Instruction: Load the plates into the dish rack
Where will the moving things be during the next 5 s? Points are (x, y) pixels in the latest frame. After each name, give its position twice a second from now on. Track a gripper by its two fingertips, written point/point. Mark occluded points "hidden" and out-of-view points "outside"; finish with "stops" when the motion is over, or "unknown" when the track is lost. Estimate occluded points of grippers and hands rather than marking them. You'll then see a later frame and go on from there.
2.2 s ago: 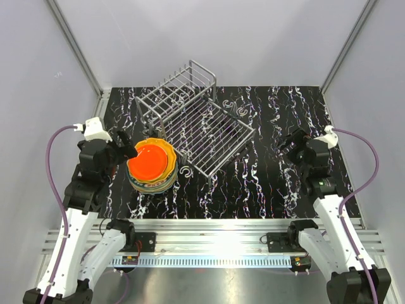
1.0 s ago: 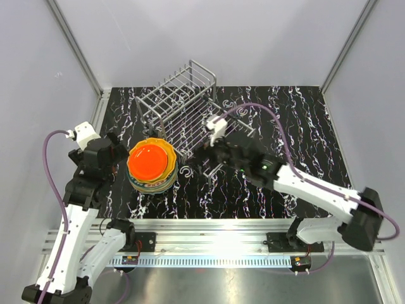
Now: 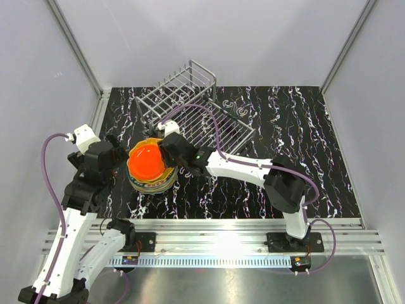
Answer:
red-orange plate: (147, 162) (147, 162) (147, 163) (148, 163) (151, 162) (158, 159) (156, 160) (152, 163) (149, 163) stops
robot's right gripper: (163, 158)/(169, 156) (165, 160)/(169, 158) (167, 157)/(167, 157) (168, 156)/(168, 156) (169, 153)/(169, 153) (176, 149)/(176, 149) (176, 150)/(176, 150) (172, 151)/(176, 151) (168, 154)/(173, 153) (161, 159)/(172, 158) (161, 161)/(168, 160)

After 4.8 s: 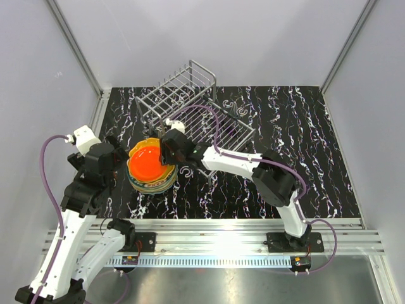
red-orange plate: (148, 163) (147, 163) (149, 163) (151, 162) (155, 161) (159, 160) (161, 150) (177, 117) (201, 74) (209, 56) (212, 56)
robot's left gripper: (93, 161)/(117, 147) (93, 161)/(117, 147) (93, 161)/(117, 147) (93, 161)/(117, 147) (93, 161)/(117, 147) (93, 161)/(117, 147) (93, 161)/(116, 147) (93, 161)/(117, 147) (100, 159)/(124, 147) (104, 158)/(129, 148) (107, 158)/(131, 148)
robot's right gripper: (161, 160)/(170, 158) (163, 159)/(168, 158) (165, 160)/(172, 158) (168, 156)/(169, 155) (171, 151)/(172, 151) (173, 150)/(173, 150) (174, 141)/(174, 141) (196, 112)/(196, 112) (223, 64)/(223, 64) (228, 53)/(228, 53) (228, 51)/(228, 51)

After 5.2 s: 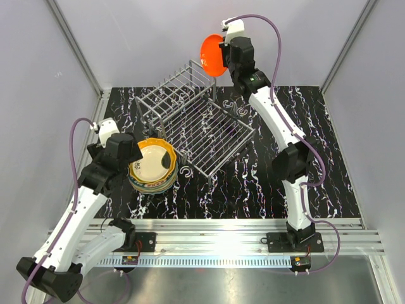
red-orange plate: (214, 56) (213, 58) (209, 63) (203, 66) (199, 70) stops
robot's right gripper: (228, 49)/(228, 49) (227, 54)/(227, 54) (222, 56)/(222, 56) (212, 61)/(212, 61) (206, 64)/(216, 58) (203, 69)/(216, 63) (187, 117)/(192, 115) (168, 163)/(173, 162) (166, 160)/(170, 159) (167, 164)/(172, 163) (168, 163)/(170, 162)

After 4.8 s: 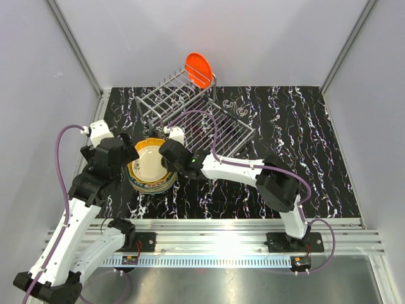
cream plate with dark motif: (151, 163) (153, 161) (154, 160) (159, 160) (169, 151) (194, 120) (214, 90) (218, 76) (217, 78) (214, 76) (209, 74)
robot's right gripper: (168, 164)/(170, 163) (170, 159)/(171, 159) (172, 157)/(173, 156) (170, 150)/(170, 150) (185, 147)/(185, 147) (215, 119)/(215, 119) (237, 79)/(237, 79) (233, 71)/(233, 71) (231, 72)/(231, 72) (227, 71)/(227, 71) (220, 70)/(220, 70)

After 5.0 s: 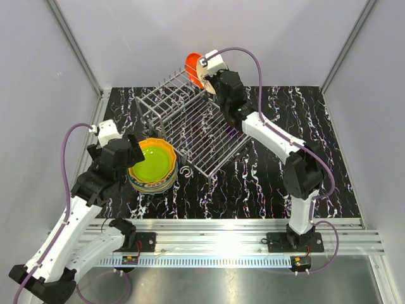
cream plate with dark motif: (208, 74) (200, 72) (195, 72) stops
robot's right gripper: (220, 70)/(220, 70) (211, 68)/(212, 68) (206, 71)/(213, 67) (205, 75)/(216, 70) (192, 128)/(198, 126) (169, 163)/(173, 161) (168, 164)/(173, 162) (166, 164)/(172, 162) (164, 163)/(170, 162) (167, 161)/(168, 161) (166, 156)/(167, 156)

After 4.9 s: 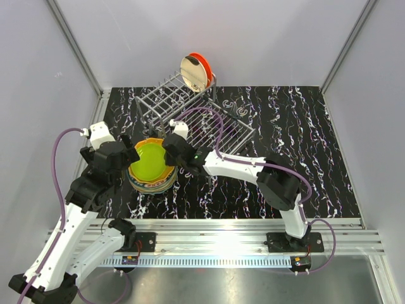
lime green plate: (149, 161) (157, 153) (184, 140) (214, 110) (218, 89) (214, 84) (210, 80) (202, 74) (196, 72) (192, 75) (189, 77)
robot's right gripper: (166, 157)/(166, 157) (174, 148)/(174, 148) (199, 140)/(199, 140) (237, 108)/(237, 108) (233, 84)/(233, 84) (230, 81)/(230, 81) (224, 75)/(224, 75) (216, 69)/(216, 69) (210, 66)/(210, 66) (205, 69)/(212, 66) (200, 71)/(214, 65)

